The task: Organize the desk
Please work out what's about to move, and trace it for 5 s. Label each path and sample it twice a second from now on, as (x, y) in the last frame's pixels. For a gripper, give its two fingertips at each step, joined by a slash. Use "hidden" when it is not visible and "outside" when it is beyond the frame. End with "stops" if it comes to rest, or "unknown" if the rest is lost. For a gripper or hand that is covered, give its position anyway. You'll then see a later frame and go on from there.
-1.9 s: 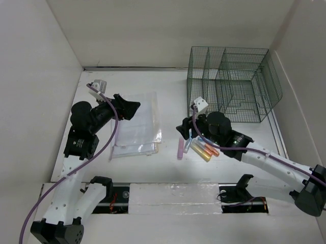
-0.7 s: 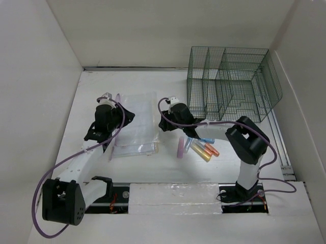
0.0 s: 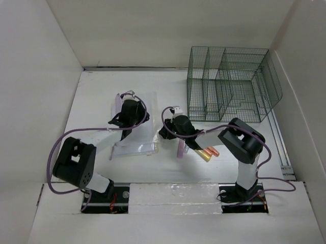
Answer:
purple-zip document pouch: (137, 119) (137, 120) (139, 122) (139, 123) (139, 124) (139, 125) (137, 125) (143, 120) (195, 70) (241, 44) (242, 58)
robot's left gripper: (143, 116)/(148, 114) (143, 115)/(153, 112) (153, 115)/(162, 115) (157, 118)/(159, 118) (153, 111)/(155, 111) (115, 109)/(116, 108) (113, 122)/(114, 120) (115, 120)/(116, 119) (112, 100)/(114, 98) (131, 105)/(133, 104) (134, 107)/(136, 106)
robot's right gripper: (159, 132)/(162, 131) (159, 133)/(159, 133) (161, 135)/(161, 135) (162, 136)/(162, 136) (159, 135)/(165, 132) (156, 129)/(164, 127) (155, 128)/(159, 128) (159, 126)/(159, 126) (184, 73)/(184, 73) (248, 24)/(248, 24) (243, 49)/(243, 49)

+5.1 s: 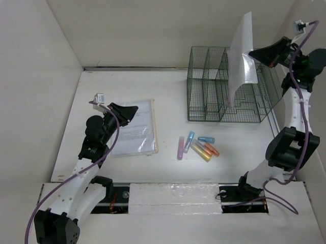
purple-zip document pouch: (241, 61) (252, 69) (254, 75) stops
robot's left gripper: (135, 107)/(137, 106) (139, 109)/(141, 108) (139, 109)/(141, 108) (139, 110)/(141, 109) (139, 110)/(141, 109) (139, 110)/(141, 109) (137, 111)/(140, 109) (128, 116)/(133, 112) (125, 120)/(130, 115) (132, 120)/(137, 116) (148, 115)/(155, 112)
robot's right gripper: (250, 52)/(250, 52) (273, 64)/(273, 64) (278, 80)/(282, 81) (270, 75)/(283, 78) (274, 66)/(274, 66) (259, 92)/(259, 92) (243, 72)/(245, 72) (155, 129)/(162, 124) (153, 127)/(158, 123) (150, 125)/(150, 125) (154, 127)/(154, 127)

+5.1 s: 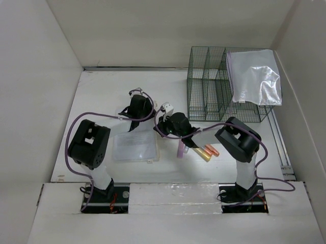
beige-zip pouch with papers: (137, 133) (137, 133) (138, 135) (143, 131) (152, 121) (202, 54) (247, 45) (254, 62) (260, 70) (257, 75) (256, 73)
robot's left gripper: (149, 115)/(156, 112) (155, 113)/(157, 113) (155, 114)/(157, 113) (155, 108)/(156, 108) (143, 101)/(152, 97) (140, 95)/(148, 93) (148, 103)/(155, 102) (152, 105)/(158, 104) (153, 105)/(159, 105) stops
robot's right gripper: (154, 127)/(154, 127) (155, 128)/(155, 128) (152, 137)/(160, 130) (149, 136)/(152, 134) (160, 127)/(160, 127) (229, 57)/(229, 57) (260, 53)/(260, 53) (266, 67)/(266, 67) (274, 74)/(274, 74) (264, 81)/(269, 82) (268, 76)/(268, 76)

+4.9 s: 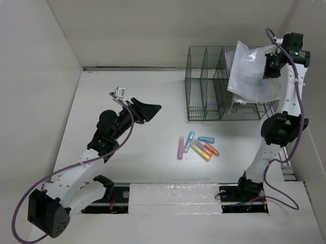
pink highlighter: (180, 148) (180, 148) (180, 148) (180, 148) (180, 148) (180, 148) hidden hidden hidden (197, 90) hidden
robot's left gripper: (154, 107)/(160, 106) (155, 107)/(161, 106) (155, 107)/(161, 106) (155, 107)/(161, 106) (158, 112)/(161, 111) (173, 139)/(179, 141) (177, 151)/(186, 153) (178, 150)/(182, 151) (181, 135)/(186, 136) (191, 100)/(196, 100) (201, 88)/(205, 88)
robot's right gripper: (266, 77)/(266, 77) (271, 74)/(271, 74) (265, 66)/(283, 65) (274, 49)/(274, 49) (233, 81)/(233, 81) (218, 109)/(222, 108) (212, 110)/(218, 107) (213, 111)/(220, 108) (220, 112)/(227, 110) (221, 116)/(228, 115) (222, 116)/(229, 115)

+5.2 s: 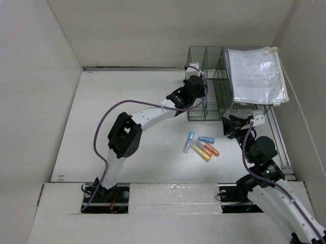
blue highlighter: (188, 142) (188, 142) (188, 142) (188, 142) hidden hidden hidden (200, 96) hidden hidden (192, 95)
robot's left gripper: (199, 87)/(203, 87) (196, 90)/(203, 90) (194, 103)/(200, 104) (182, 137)/(191, 141) (184, 145)/(191, 150) (185, 144)/(188, 146) (184, 133)/(187, 135) (199, 96)/(203, 97) (195, 93)/(204, 94) (192, 126)/(199, 128) (202, 151)/(211, 156)

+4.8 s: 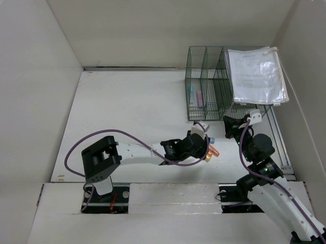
yellow highlighter: (201, 152) hidden hidden hidden hidden hidden hidden hidden hidden hidden (200, 97)
robot's left gripper: (199, 146)/(208, 150) (202, 153)/(212, 157) (198, 154)/(209, 159) (190, 154)/(202, 158) (192, 154)/(205, 159) (193, 149)/(203, 153) (186, 149)/(198, 153) (189, 147)/(198, 150) (187, 146)/(191, 148) (190, 113)/(195, 114) (194, 92)/(205, 92)
robot's right gripper: (223, 116)/(223, 116) (224, 116)/(226, 115) (222, 116)/(227, 115) (219, 117)/(226, 115) (218, 117)/(226, 115) (218, 117)/(226, 115) (218, 118)/(225, 115) (217, 118)/(225, 115) (220, 117)/(227, 115) (224, 116)/(230, 115) (223, 117)/(230, 115)

